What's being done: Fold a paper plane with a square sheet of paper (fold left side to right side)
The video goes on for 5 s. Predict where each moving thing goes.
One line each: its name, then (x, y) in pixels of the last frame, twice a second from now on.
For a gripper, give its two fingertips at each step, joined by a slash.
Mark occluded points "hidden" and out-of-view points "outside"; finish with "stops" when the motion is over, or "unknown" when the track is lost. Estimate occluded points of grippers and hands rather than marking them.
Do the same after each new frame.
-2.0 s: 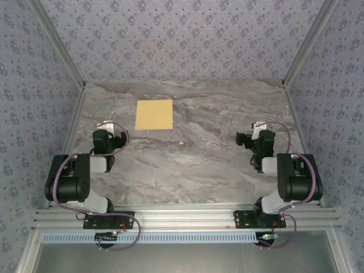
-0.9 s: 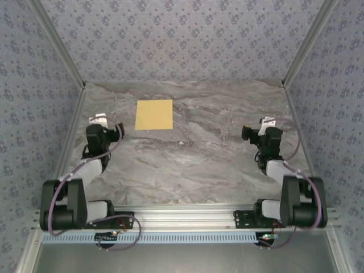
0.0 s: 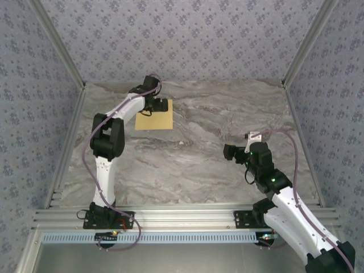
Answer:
yellow paper sheet: (154, 115) (155, 115) (165, 131) (173, 144) (175, 148) (176, 151) (175, 151) (175, 151) (173, 151) (176, 144) (184, 131)
robot's left gripper: (146, 109)/(163, 108) (148, 118)/(165, 117) (155, 129)/(172, 129) (167, 151)/(186, 151) (161, 157)/(180, 155) (161, 163)/(176, 157) (161, 164)/(175, 158) (161, 164)/(173, 158) (155, 162)/(167, 155) (142, 152)/(152, 143) (148, 137)/(153, 134)
robot's right gripper: (227, 145)/(247, 145) (226, 147)/(246, 147) (226, 147)/(246, 147) (225, 149)/(245, 150) (215, 150)/(235, 150) (184, 137)/(202, 135) (178, 140)/(195, 137) (174, 149)/(189, 145) (178, 153)/(184, 151) (182, 147)/(184, 147) (192, 135)/(193, 134)

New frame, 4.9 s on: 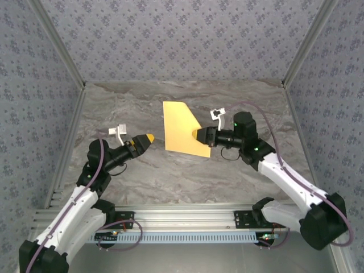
yellow paper sheet: (184, 130) (183, 135) (181, 139) (175, 160) (176, 160) (180, 159) (182, 159) stops
robot's left gripper: (146, 141)/(153, 136) (161, 135)/(165, 136) (164, 141)/(164, 141) (162, 158)/(162, 158) (162, 157)/(165, 155) (171, 154)/(177, 151) (178, 156)/(184, 153) (179, 155)/(182, 154) (179, 155)/(182, 154) (169, 156)/(176, 153) (174, 160)/(181, 157)
robot's right gripper: (192, 134)/(193, 134) (188, 138)/(189, 138) (198, 141)/(208, 140) (202, 157)/(208, 157) (189, 162)/(192, 162) (188, 163)/(192, 164) (191, 151)/(197, 153) (184, 150)/(189, 152) (184, 153)/(185, 153) (190, 156)/(190, 156) (191, 156)/(192, 156)

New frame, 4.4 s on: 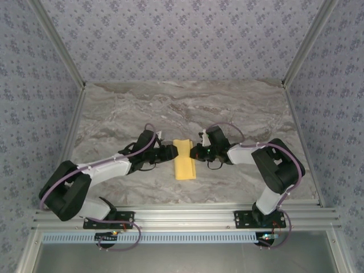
robot's left gripper: (170, 155)/(177, 152) (172, 160)/(180, 157) (175, 160)/(181, 158) (174, 160)/(181, 158) (174, 160)/(181, 158) (174, 160)/(181, 158) (174, 160)/(181, 159) (174, 160)/(181, 159) (170, 156)/(179, 154) (180, 151)/(185, 150) (179, 161)/(183, 160)
robot's right gripper: (189, 156)/(189, 156) (191, 156)/(192, 156) (192, 152)/(197, 153) (199, 147)/(207, 148) (200, 149)/(208, 149) (197, 152)/(204, 152) (192, 158)/(194, 158) (190, 162)/(192, 162) stops

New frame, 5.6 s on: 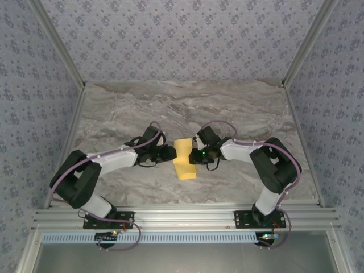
robot's left gripper: (171, 157)/(175, 156) (180, 163)/(184, 162) (180, 164)/(184, 164) (180, 165)/(183, 164) (178, 177)/(182, 177) (174, 171)/(178, 170) (182, 170)/(186, 170) (185, 177)/(188, 177) (186, 183)/(190, 184) (177, 187)/(182, 187) (178, 167)/(183, 167)
robot's right gripper: (191, 162)/(193, 162) (190, 162)/(193, 162) (189, 156)/(191, 157) (184, 153)/(186, 153) (185, 154)/(187, 154) stops

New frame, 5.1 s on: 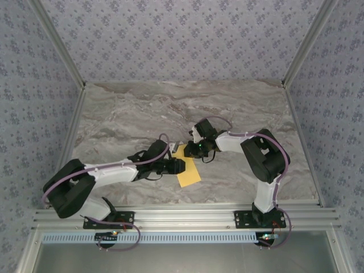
robot's left gripper: (180, 167)/(185, 167) (181, 171)/(185, 171) (182, 170)/(186, 170) (182, 170)/(186, 170) (180, 165)/(186, 165) (178, 164)/(183, 164) (170, 156)/(175, 156) (169, 146)/(174, 146) (175, 155)/(180, 155) (173, 153)/(179, 152) (163, 139)/(169, 137)
robot's right gripper: (184, 156)/(186, 156) (183, 155)/(186, 155) (190, 148)/(195, 148) (196, 174)/(198, 173) (197, 175)/(199, 175) (197, 175)/(200, 175) (197, 176)/(200, 175) (197, 175)/(200, 175) (197, 176)/(200, 175) (197, 176)/(199, 176) (194, 176)/(197, 176)

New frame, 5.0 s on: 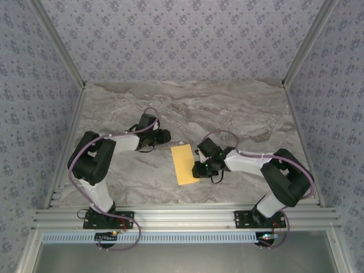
robot's left gripper: (163, 139)/(169, 137) (167, 144)/(174, 142) (173, 156)/(180, 154) (173, 159)/(180, 157) (173, 160)/(180, 158) (173, 160)/(180, 158) (173, 160)/(180, 158) (168, 154)/(178, 153) (168, 172)/(180, 177) (184, 172)/(200, 180) (182, 171)/(197, 179)
robot's right gripper: (194, 176)/(197, 176) (189, 169)/(195, 169) (192, 166)/(200, 167) (192, 165)/(200, 167) (190, 165)/(197, 167) (189, 166)/(197, 168) (187, 166)/(195, 168) (184, 164)/(191, 166) (181, 152)/(187, 155) stops

